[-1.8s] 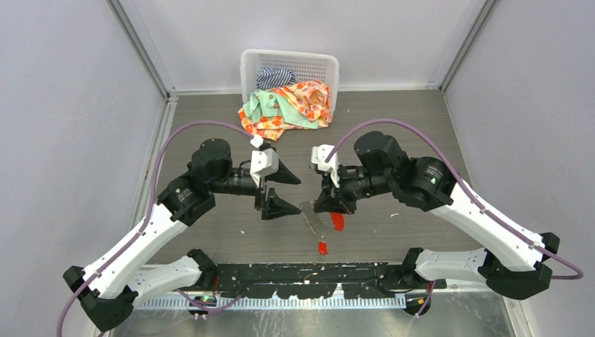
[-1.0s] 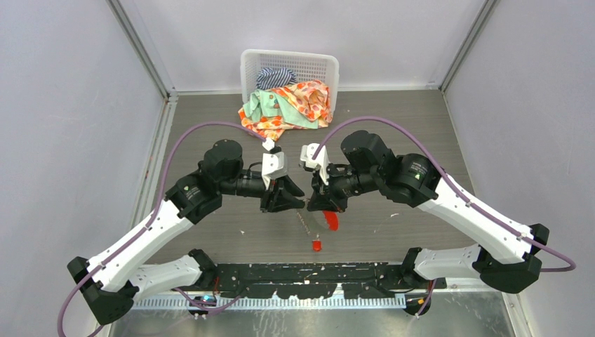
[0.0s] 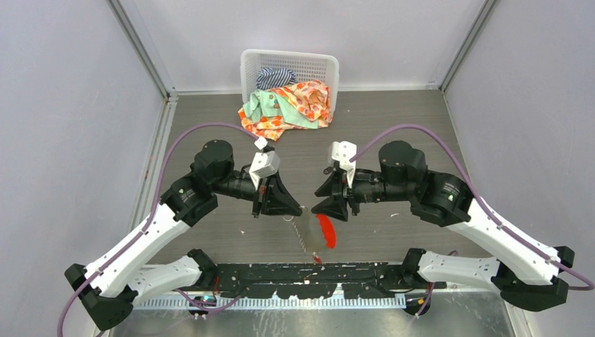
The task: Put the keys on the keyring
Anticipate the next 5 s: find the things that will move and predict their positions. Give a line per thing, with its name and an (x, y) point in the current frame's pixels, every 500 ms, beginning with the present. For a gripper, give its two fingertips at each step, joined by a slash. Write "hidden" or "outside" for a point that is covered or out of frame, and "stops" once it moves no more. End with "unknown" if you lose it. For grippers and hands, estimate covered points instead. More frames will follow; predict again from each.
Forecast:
metal keyring holder with red handle: (315, 230) (313, 237) (314, 233) (306, 236) (296, 233) (287, 230) (299, 234) (289, 231) (291, 234) (301, 234) (300, 234)
robot's left gripper: (301, 211)/(301, 212) (298, 219)/(298, 220) (298, 214)/(298, 215) (297, 212)/(293, 227) (289, 198)/(287, 218) (293, 209)/(291, 219) (293, 215)/(292, 222) (293, 217)/(293, 219) stops
robot's right gripper: (312, 209)/(315, 194) (306, 218)/(305, 201) (301, 211)/(301, 207) (299, 205)/(299, 205) (300, 209)/(300, 209) (295, 214)/(295, 214) (293, 214)/(293, 214) (293, 215)/(293, 215) (292, 215)/(292, 215) (311, 216)/(312, 201) (304, 214)/(305, 200)

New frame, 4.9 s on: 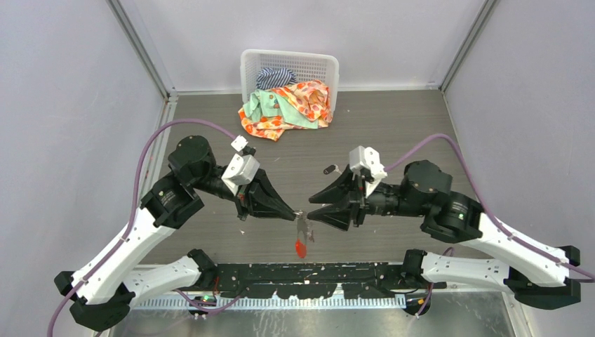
metal keyring holder with red handle: (302, 235) (289, 232) (293, 228) (297, 228) (303, 218) (304, 233) (301, 229) (298, 211) (300, 216) (297, 229) (294, 242)
robot's left gripper: (295, 216)/(295, 217) (295, 213)/(295, 214) (296, 207)/(296, 208) (297, 207)/(297, 208) (293, 202)/(291, 219) (293, 203)/(292, 215) (295, 204)/(292, 220) (292, 203)/(293, 223) (293, 203)/(293, 214) (296, 213)/(295, 215) (294, 222)/(293, 223)
robot's right gripper: (308, 214)/(308, 200) (304, 214)/(304, 197) (300, 212)/(301, 199) (301, 204)/(301, 204) (304, 201)/(304, 201) (307, 208)/(307, 208) (302, 204)/(302, 204) (304, 192)/(304, 192) (303, 205)/(303, 205) (299, 215)/(299, 215) (307, 226)/(312, 206)

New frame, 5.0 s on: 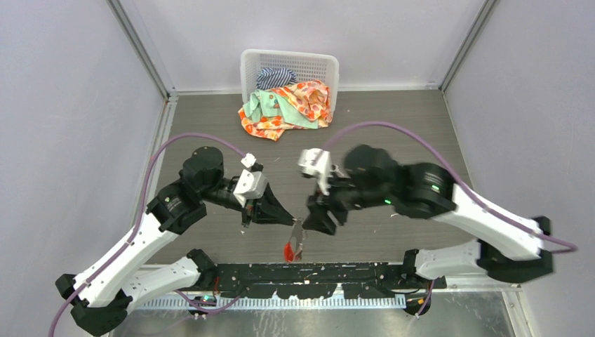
metal keyring holder with red handle: (294, 242) (283, 252) (282, 250) (291, 231) (297, 223) (298, 229) (298, 234) (295, 237) (295, 234) (298, 234) (296, 229)
robot's left gripper: (294, 221)/(294, 222) (283, 236)/(282, 237) (284, 236)/(283, 237) (297, 208)/(297, 209) (296, 208)/(296, 209) (293, 213)/(293, 213) (293, 214)/(292, 215) (292, 216)/(292, 217) (292, 203)/(290, 223) (292, 205)/(291, 219) (298, 205)/(296, 216)
robot's right gripper: (304, 225)/(309, 206) (326, 229)/(325, 203) (322, 233)/(320, 207) (316, 218)/(318, 195) (294, 210)/(297, 195) (298, 213)/(299, 199) (295, 218)/(295, 209) (294, 213)/(294, 213) (299, 215)/(299, 215) (298, 211)/(298, 211) (292, 203)/(292, 203)

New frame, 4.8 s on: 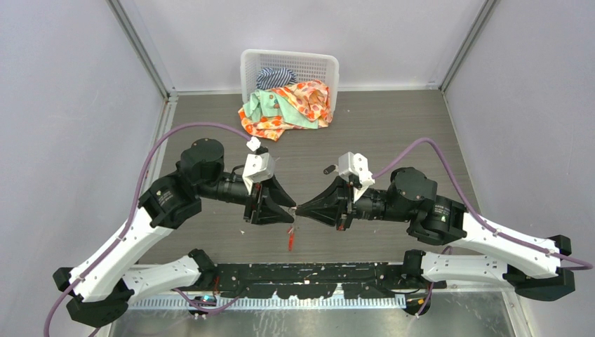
metal keyring holder with red handle: (293, 230) (299, 227) (297, 222) (289, 224) (288, 229) (295, 232) (297, 231) (296, 227) (298, 222) (303, 217) (303, 215)
robot's left gripper: (296, 207)/(295, 219) (297, 203)/(296, 213) (293, 199)/(293, 203) (291, 206)/(291, 207) (290, 209)/(290, 210) (289, 212)/(289, 213) (289, 212)/(289, 213) (290, 212)/(289, 213) (286, 204)/(285, 219) (293, 200)/(292, 211) (295, 197)/(295, 207)
robot's right gripper: (296, 209)/(296, 209) (293, 201)/(293, 201) (296, 200)/(296, 200) (296, 205)/(300, 186) (292, 214)/(294, 200) (293, 211)/(294, 199) (291, 211)/(292, 202) (289, 208)/(289, 208) (296, 199)/(296, 199) (293, 193)/(293, 193) (294, 190)/(294, 190)

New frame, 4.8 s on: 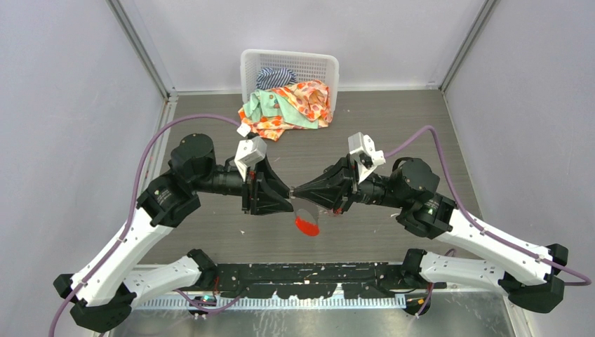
metal keyring holder with red handle: (306, 215) (297, 215) (290, 214) (297, 214) (300, 223) (298, 223) (296, 223) (289, 217) (286, 222) (283, 228) (287, 229)
robot's left gripper: (295, 197)/(295, 207) (294, 200)/(292, 210) (293, 196)/(293, 203) (291, 199)/(291, 202) (286, 196)/(285, 205) (288, 202)/(286, 210) (287, 206)/(287, 207) stops
robot's right gripper: (294, 190)/(294, 190) (294, 190)/(294, 190) (294, 191)/(294, 191) (293, 195)/(293, 195) (293, 200)/(293, 200) (293, 201)/(293, 201) (289, 200)/(289, 200) (298, 202)/(299, 187) (291, 205)/(292, 186) (288, 208)/(288, 195) (286, 207)/(285, 196)

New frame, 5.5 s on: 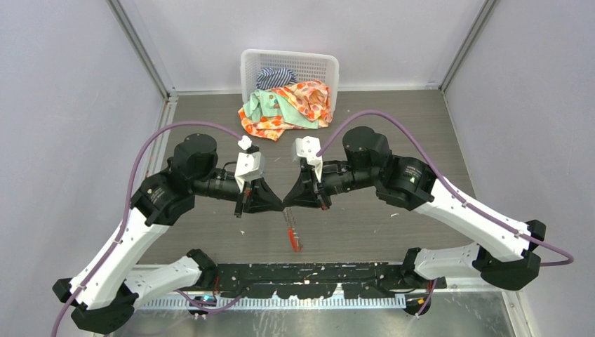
metal keyring holder with red handle: (292, 230) (290, 225) (294, 227) (287, 221) (282, 224) (280, 235) (287, 239) (287, 225) (284, 221) (281, 216) (278, 209)
robot's left gripper: (284, 206)/(284, 206) (282, 205)/(281, 213) (287, 203)/(286, 210) (286, 204)/(286, 205) (281, 210)/(281, 211) (283, 221)/(283, 222) (283, 220)/(282, 221) (285, 212)/(284, 213) (283, 211)/(283, 212) (278, 214)/(277, 215) (272, 205)/(271, 206)
robot's right gripper: (283, 203)/(283, 203) (291, 202)/(291, 202) (285, 201)/(285, 201) (284, 200)/(284, 200) (301, 205)/(301, 190) (301, 207)/(302, 191) (298, 212)/(299, 196) (296, 213)/(297, 197) (291, 217)/(292, 202) (313, 163)/(323, 159) (335, 169)/(342, 170)

